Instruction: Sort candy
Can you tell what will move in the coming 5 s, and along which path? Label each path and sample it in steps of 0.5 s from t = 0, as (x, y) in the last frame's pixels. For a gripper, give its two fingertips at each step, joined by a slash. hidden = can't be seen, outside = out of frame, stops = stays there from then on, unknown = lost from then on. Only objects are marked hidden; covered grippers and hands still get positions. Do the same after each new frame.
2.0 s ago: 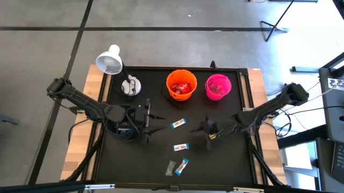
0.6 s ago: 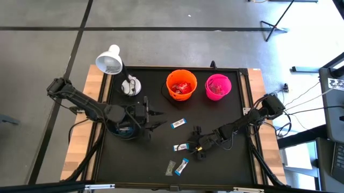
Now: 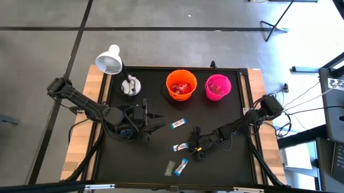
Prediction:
blue and white candy bar: (181, 147) (180, 146) (180, 147) (180, 148) (176, 142) (172, 138) (170, 137) (169, 135) (154, 123) (131, 114) hidden
left gripper: (164, 116)/(166, 124) (164, 117)/(166, 126) (166, 126)/(166, 135) (168, 135)/(167, 143) (168, 136)/(168, 143) (168, 135)/(169, 143) (167, 134)/(167, 139) (165, 134)/(166, 136) (150, 123)/(151, 125) (128, 114)/(129, 116) (128, 113)/(130, 119)
right gripper: (186, 142)/(189, 154) (185, 142)/(188, 154) (184, 144)/(186, 151) (183, 145)/(184, 147) (181, 139)/(181, 141) (178, 136)/(178, 138) (175, 136)/(176, 138) (178, 138)/(182, 143) (184, 138)/(189, 147) (189, 136)/(194, 147) (189, 134)/(192, 145)

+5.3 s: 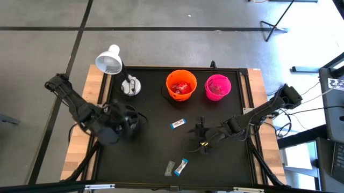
blue and white candy bar: (178, 123) (178, 123) (178, 123) (178, 124) (178, 125) (178, 127) (176, 129) (176, 129) (176, 130) stops
left gripper: (135, 112)/(138, 120) (152, 127)/(152, 137) (157, 124)/(157, 132) (158, 124)/(157, 132) (158, 124)/(158, 132) (159, 124)/(159, 132) (161, 130)/(164, 139) (167, 133)/(169, 141) (172, 132)/(173, 141) (173, 130)/(174, 137) (173, 133)/(174, 135)
right gripper: (188, 132)/(191, 143) (183, 123)/(184, 133) (181, 120)/(182, 127) (181, 121)/(182, 126) (181, 122)/(183, 126) (182, 123)/(183, 125) (182, 125)/(183, 127) (182, 126)/(183, 127) (182, 127)/(183, 128) stops

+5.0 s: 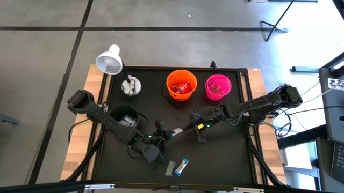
blue and white candy bar: (176, 132) (158, 129) (140, 126) (126, 123) stops
left gripper: (173, 133)/(174, 135) (155, 129)/(156, 131) (136, 125)/(138, 128) (125, 123)/(126, 127) (138, 130)/(139, 135) (152, 137)/(152, 143) (163, 143)/(162, 149) (166, 141)/(165, 148) (167, 139)/(167, 147) (169, 140)/(169, 147) (171, 140)/(171, 147)
right gripper: (181, 129)/(182, 131) (182, 130)/(184, 133) (182, 131)/(186, 136) (183, 133)/(188, 139) (182, 141)/(188, 148) (182, 148)/(188, 156) (182, 155)/(187, 163) (181, 156)/(187, 164) (181, 158)/(185, 164) stops

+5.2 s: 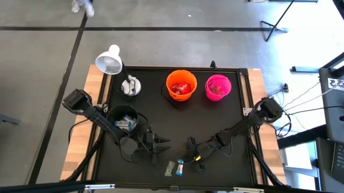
blue and white candy bar: (180, 167) (183, 163) (183, 163) (182, 162) (180, 160) (178, 157) (178, 158) (177, 158) (177, 159) (175, 160) (173, 157)
right gripper: (181, 160)/(183, 164) (182, 159)/(185, 162) (183, 158)/(185, 163) (182, 155)/(185, 163) (181, 153)/(184, 162) (181, 152)/(184, 161) (180, 152)/(186, 163) (179, 152)/(186, 165) (177, 155)/(183, 166) (176, 157)/(179, 161) (177, 155)/(179, 158)

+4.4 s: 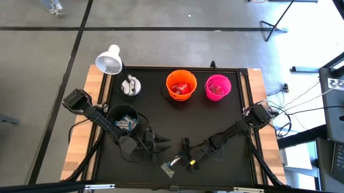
blue and white candy bar: (175, 161) (174, 158) (174, 151) (176, 147) (176, 146) (175, 146) (174, 146) (152, 131) (140, 127) (133, 125) (125, 124)
left gripper: (171, 139)/(172, 146) (171, 140)/(172, 147) (171, 145)/(169, 153) (171, 146)/(169, 154) (171, 144)/(170, 150) (171, 144)/(171, 147) (170, 144)/(170, 146) (147, 131)/(147, 133) (136, 125)/(136, 128) (129, 121)/(129, 126) (121, 117)/(123, 124)
right gripper: (176, 158)/(179, 161) (177, 156)/(179, 158) (179, 150)/(180, 152) (181, 145)/(182, 148) (181, 145)/(182, 147) (181, 145)/(182, 147) (180, 143)/(185, 152) (181, 145)/(188, 156) stops

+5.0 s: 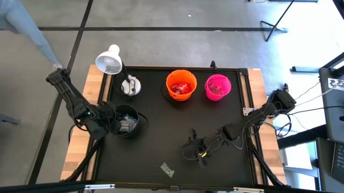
grey translucent candy packet: (167, 170) (167, 170) (167, 168) (168, 167) (168, 162) (171, 160) (174, 155) (179, 139) (187, 110) (196, 100) (205, 95)
left gripper: (121, 117)/(123, 124) (131, 109)/(132, 114) (139, 117)/(139, 123) (148, 125)/(146, 133) (150, 128)/(149, 136) (152, 132)/(152, 139) (153, 132)/(152, 139) (153, 131)/(152, 138) (153, 131)/(152, 138) (153, 129)/(152, 136) (153, 127)/(152, 134)
right gripper: (182, 146)/(189, 158) (178, 153)/(184, 164) (174, 159)/(179, 167) (169, 165)/(173, 171) (170, 164)/(172, 167) (172, 163)/(174, 165) (175, 157)/(177, 159) (181, 141)/(183, 143) (188, 112)/(190, 114) (198, 98)/(198, 102) (208, 89)/(207, 94)

